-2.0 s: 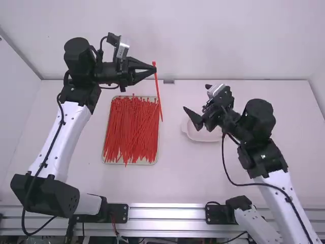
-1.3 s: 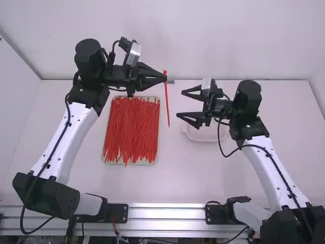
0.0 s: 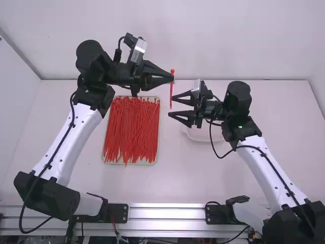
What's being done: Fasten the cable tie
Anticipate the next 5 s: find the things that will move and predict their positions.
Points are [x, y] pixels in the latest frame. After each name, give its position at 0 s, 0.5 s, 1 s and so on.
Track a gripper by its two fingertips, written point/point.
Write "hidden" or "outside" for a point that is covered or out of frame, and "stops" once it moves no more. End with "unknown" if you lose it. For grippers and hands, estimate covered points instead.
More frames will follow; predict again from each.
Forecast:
red cable tie: [171, 89] [172, 95] [172, 96] [173, 95] [173, 95] [174, 95] [168, 92] [161, 88] [160, 85] [160, 85] [162, 93]
robot's left gripper: [173, 78]/[173, 78] [174, 77]/[174, 77] [174, 75]/[174, 75] [174, 75]/[174, 75] [174, 68]/[173, 74] [179, 72]/[178, 75] [179, 73]/[179, 73] [164, 64]/[164, 64] [161, 59]/[161, 59] [162, 56]/[162, 56] [159, 65]/[159, 65]
robot's right gripper: [169, 113]/[172, 99] [170, 111]/[172, 99] [170, 106]/[170, 106] [170, 105]/[170, 105] [170, 103]/[170, 103] [171, 102]/[171, 102] [170, 106]/[172, 99] [181, 113]/[186, 89] [190, 119]/[194, 94] [189, 131]/[190, 102] [181, 129]/[181, 106]

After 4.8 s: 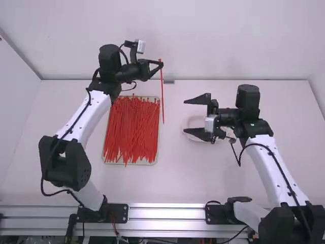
red cable tie: [162, 90] [162, 97] [161, 104] [163, 110] [168, 110] stops
robot's left gripper: [162, 63]/[162, 63] [160, 68]/[160, 68] [162, 71]/[162, 71] [165, 75]/[165, 75] [171, 78]/[171, 78] [170, 76]/[170, 76] stops
robot's right gripper: [184, 130]/[185, 103] [177, 133]/[175, 113] [170, 137]/[166, 124] [168, 134]/[165, 126] [171, 129]/[170, 125] [171, 128]/[170, 126] [171, 126]/[171, 126] [171, 126]/[171, 126] [171, 126]/[171, 126] [171, 126]/[171, 126] [171, 129]/[170, 124]

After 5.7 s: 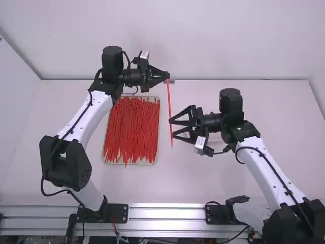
red cable tie: [170, 109] [170, 109] [169, 111] [170, 110] [170, 109] [171, 106] [172, 102] [173, 102] [171, 97] [171, 90] [170, 91]
robot's right gripper: [172, 134]/[170, 123] [172, 134]/[170, 122] [174, 130]/[173, 121] [170, 129]/[169, 123] [170, 126]/[170, 126] [170, 126]/[170, 126] [172, 123]/[172, 123] [175, 122]/[175, 122] [170, 112]/[170, 112] [174, 95]/[174, 95] [170, 101]/[170, 101]

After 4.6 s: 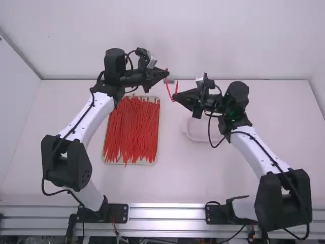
red cable tie: [171, 88] [170, 92] stops
robot's left gripper: [168, 73]/[168, 73] [171, 78]/[171, 78] [171, 81]/[171, 81] [171, 82]/[171, 82] [171, 82]/[171, 82] [172, 83]/[172, 83] [172, 83]/[172, 83] [173, 84]/[173, 84] [173, 86]/[173, 86] [173, 89]/[173, 89] [173, 90]/[173, 90]
robot's right gripper: [173, 96]/[173, 96] [170, 102]/[170, 102] [168, 104]/[168, 104] [169, 103]/[169, 103] [166, 104]/[166, 104] [165, 102]/[165, 102] [166, 102]/[166, 102] [168, 99]/[168, 99] [169, 97]/[169, 97] [169, 96]/[169, 96] [169, 94]/[169, 94]

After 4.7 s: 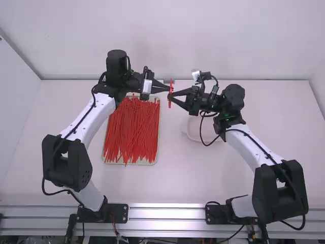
red cable tie: [171, 94] [170, 94] [170, 96] [172, 100] [174, 102] [175, 103] [175, 103] [175, 105] [175, 110] [176, 113] [177, 108]
robot's left gripper: [173, 89]/[173, 89] [173, 90]/[173, 90] [172, 92]/[172, 92] [176, 98]/[176, 98] [178, 99]/[178, 99] [179, 99]/[179, 99] [179, 99]/[179, 99] [179, 103]/[179, 103] [177, 113]/[177, 113] [174, 127]/[174, 127] [173, 121]/[173, 121]
robot's right gripper: [169, 95]/[169, 95] [169, 94]/[169, 94] [178, 93]/[178, 89] [178, 92]/[179, 88] [177, 92]/[178, 88] [177, 90]/[177, 90] [177, 90]/[177, 90] [177, 92]/[177, 92] [179, 92]/[179, 92] [181, 92]/[181, 92] [187, 94]/[187, 88]

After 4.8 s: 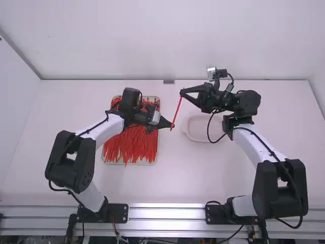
red cable tie: [176, 113] [177, 101] [178, 89] [180, 89] [179, 88] [184, 89] [192, 92] [200, 94] [204, 100] [205, 108] [207, 113]
robot's left gripper: [174, 126]/[174, 126] [171, 113]/[171, 113] [175, 109]/[175, 109] [178, 108]/[178, 108] [178, 108]/[178, 108] [178, 96]/[176, 117] [164, 90]/[166, 107] [159, 99]/[165, 110] [152, 101]/[159, 111] stops
robot's right gripper: [181, 91]/[181, 91] [193, 99]/[194, 92] [186, 103]/[188, 96] [174, 105]/[176, 96] [174, 100]/[174, 100] [174, 102]/[174, 102] [191, 94]/[191, 94] [198, 102]/[198, 102] [199, 111]/[199, 111] [202, 116]/[202, 116] [203, 121]/[203, 121]

